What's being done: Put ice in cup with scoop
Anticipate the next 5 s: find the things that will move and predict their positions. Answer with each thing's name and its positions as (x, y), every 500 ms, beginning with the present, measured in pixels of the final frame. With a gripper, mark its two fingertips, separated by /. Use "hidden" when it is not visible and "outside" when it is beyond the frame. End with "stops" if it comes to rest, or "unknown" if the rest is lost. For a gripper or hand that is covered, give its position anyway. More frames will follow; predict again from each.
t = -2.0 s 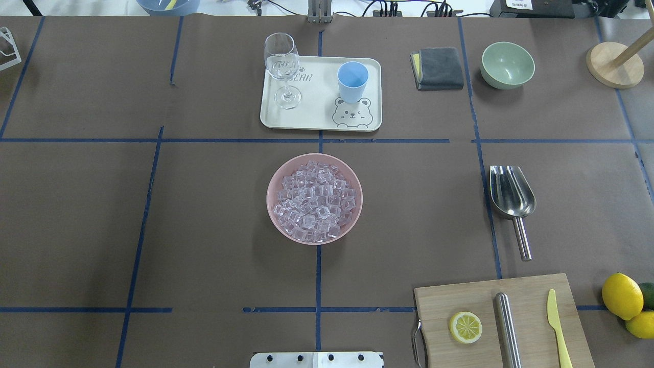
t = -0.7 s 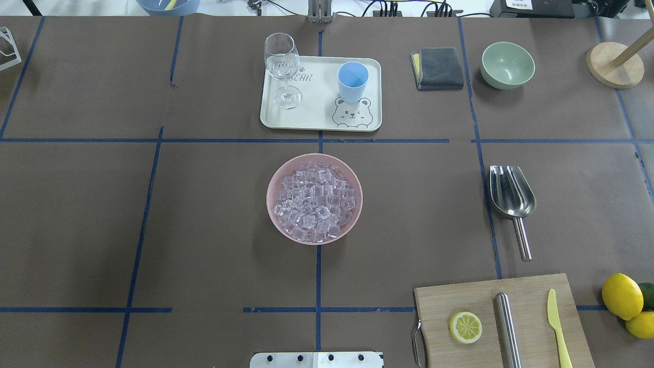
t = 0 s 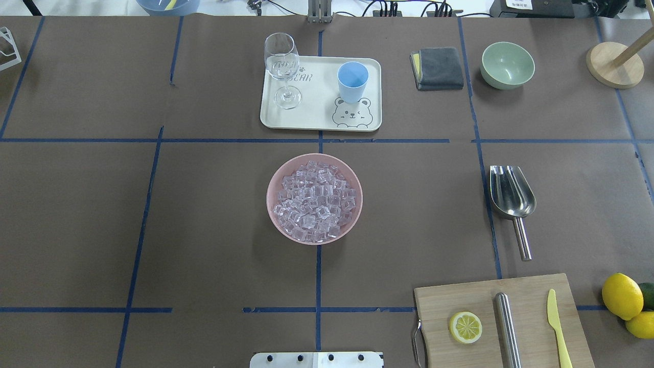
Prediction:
metal ice scoop: (514, 204) (514, 204) (514, 204) (514, 204) (514, 204) (514, 204) (514, 204) (514, 204) (514, 204) (509, 199) (494, 189)
robot's left gripper: outside (13, 55)/(35, 86) (139, 118)/(143, 156) (211, 169)/(211, 207) (254, 192)/(255, 228) (261, 194)/(263, 231) stops
robot's right gripper: outside outside (642, 164)/outside (627, 175)/outside (608, 185)/(643, 182) (567, 202)/(607, 203) (520, 229)/(558, 230) (501, 240)/(536, 239) (508, 247)/(524, 246) (512, 243)/(521, 242) (517, 231)/(526, 227)

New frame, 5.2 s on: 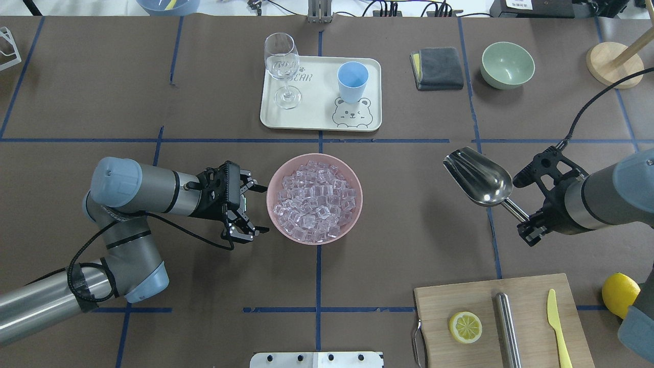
metal ice scoop: (487, 185) (452, 191) (408, 201) (376, 214) (356, 215) hidden hidden hidden hidden hidden (329, 214)
robot's right gripper: (520, 229)/(527, 222) (497, 226)/(502, 217) (464, 236)/(469, 226) (435, 237)/(440, 226) (413, 236)/(418, 225) (400, 239)/(405, 228) (393, 239)/(398, 228) (380, 239)/(385, 228) (372, 238)/(377, 228) (376, 241)/(381, 231) (375, 244)/(380, 235)

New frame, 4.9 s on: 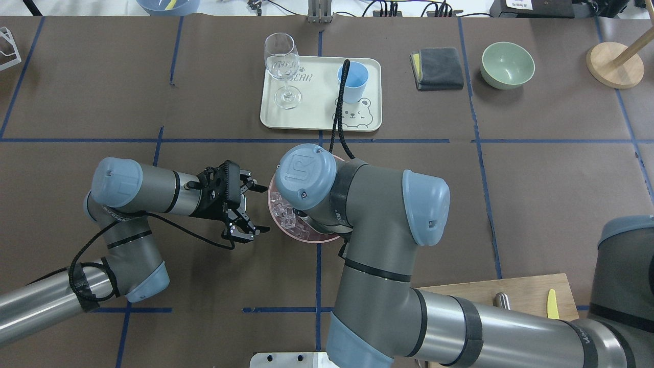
metal ice scoop: (329, 215) (326, 213) (324, 207) (324, 195) (331, 176) (355, 143) (380, 110) (397, 83) (388, 79) hidden hidden
robot's right gripper: (375, 244)/(381, 235) (374, 243)/(380, 234) (370, 239)/(376, 231) (369, 237)/(375, 229) (374, 223)/(381, 215) (403, 176)/(411, 170) (428, 134)/(436, 129) (426, 123)/(434, 117) (424, 113)/(432, 107) (427, 108)/(434, 101) (433, 104)/(441, 96)

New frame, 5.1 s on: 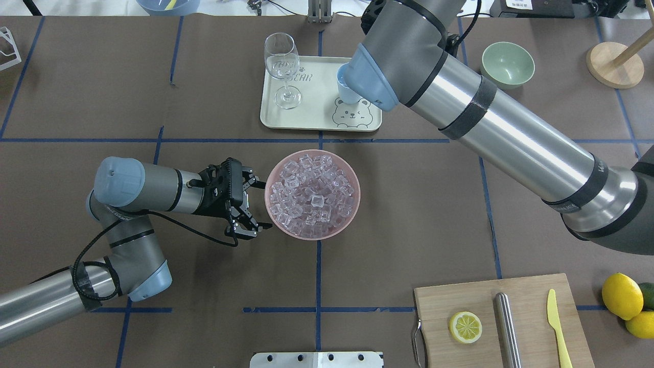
metal ice scoop: hidden hidden hidden (498, 104) (509, 144) (522, 188) (519, 199) (514, 207) stops
robot's left gripper: (265, 190)/(268, 226) (266, 190)/(268, 226) (266, 190)/(268, 226) (266, 190)/(268, 226) (265, 189)/(268, 225) (264, 188)/(266, 225) (264, 188)/(267, 225) (262, 187)/(265, 223) (252, 176)/(256, 212) (208, 123)/(216, 158) (89, 40)/(104, 78)
robot's right gripper: (433, 103)/(440, 96) (433, 91)/(442, 86) (458, 96)/(469, 93) (502, 142)/(515, 141) (509, 197)/(520, 197) (523, 237)/(533, 237) (520, 251)/(530, 251) (499, 244)/(527, 243) (499, 218)/(538, 215) (572, 176)/(611, 167) outside

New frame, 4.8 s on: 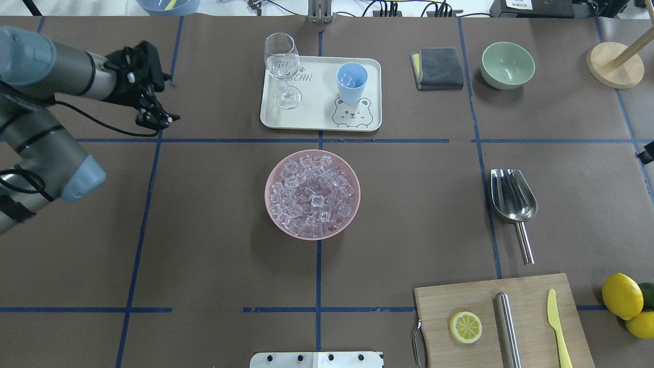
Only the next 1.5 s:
robot's left gripper: (154, 74)/(163, 111) outside outside outside
robot's right gripper: (645, 160)/outside outside outside outside

